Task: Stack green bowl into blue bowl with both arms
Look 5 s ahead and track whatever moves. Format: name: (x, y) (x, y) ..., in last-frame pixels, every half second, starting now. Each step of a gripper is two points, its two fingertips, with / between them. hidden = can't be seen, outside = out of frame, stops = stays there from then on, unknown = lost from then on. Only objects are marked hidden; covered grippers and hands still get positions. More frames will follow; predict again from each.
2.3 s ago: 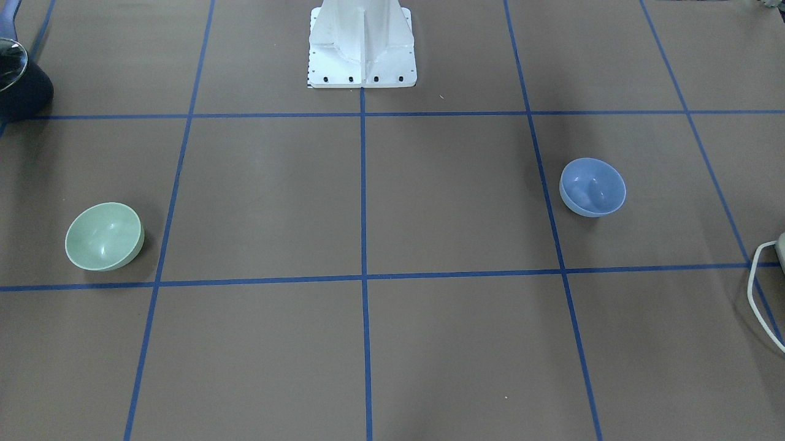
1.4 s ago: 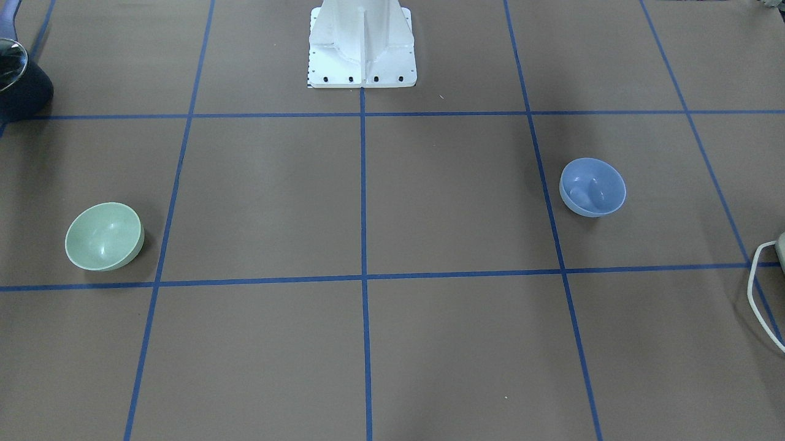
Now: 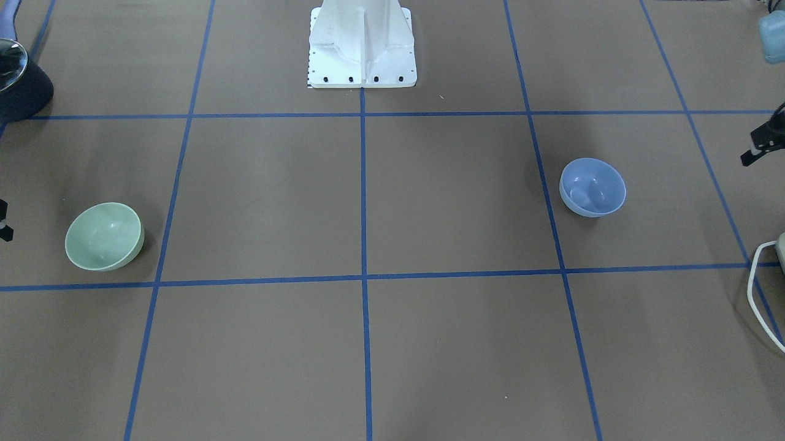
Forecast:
blue bowl: (592, 187) (592, 187) (592, 187) (592, 187) (570, 191) (524, 196) (452, 200) (379, 205) (367, 203) stops
robot's left gripper: outside/(743, 164) (693, 192)/(650, 183) (649, 194)/(611, 184) (630, 203)/(604, 195) (607, 200)/(606, 199) (556, 204)/(554, 203) (458, 206)/(456, 206) (405, 208)/(404, 208) (395, 201)/(393, 201) (399, 204)/(387, 203) (472, 210)/(428, 205)
robot's right gripper: (14, 238)/outside (42, 237)/outside (44, 238)/outside (43, 238)/outside (42, 239)/outside (43, 239)/outside (44, 239)/outside stops

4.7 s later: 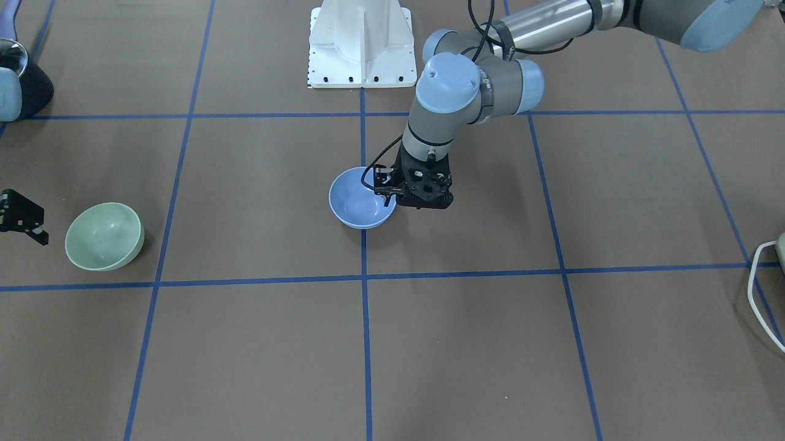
green bowl: (104, 236) (104, 236) (104, 236) (104, 236) (104, 236) (127, 238) (150, 239) (206, 226) (299, 195) (366, 176) (367, 186)
robot's left gripper: (415, 207)/(387, 204) (532, 218)/(486, 210) (715, 223)/(665, 210) outside outside outside outside outside outside stops
robot's right gripper: (49, 242)/outside (53, 239)/outside (76, 232)/(24, 253) (86, 232)/(36, 252) (91, 243)/(48, 260) (89, 250)/(76, 255) (108, 252)/(105, 253) (179, 244)/(177, 244) (279, 202)/(277, 202) (338, 186)/(336, 186) (341, 196)/(339, 196)

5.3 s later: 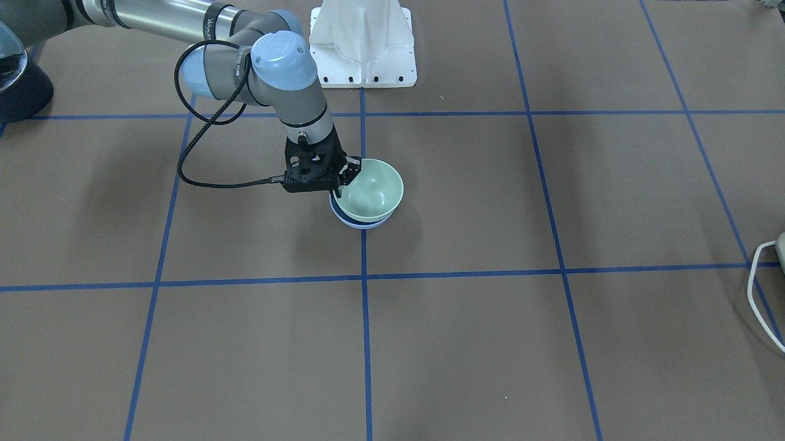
robot's right gripper: (339, 197)/(337, 198) (337, 199)/(335, 199) (342, 201)/(326, 202) (344, 209)/(300, 212) (223, 263)/(169, 271) (32, 281)/outside outside outside outside stops

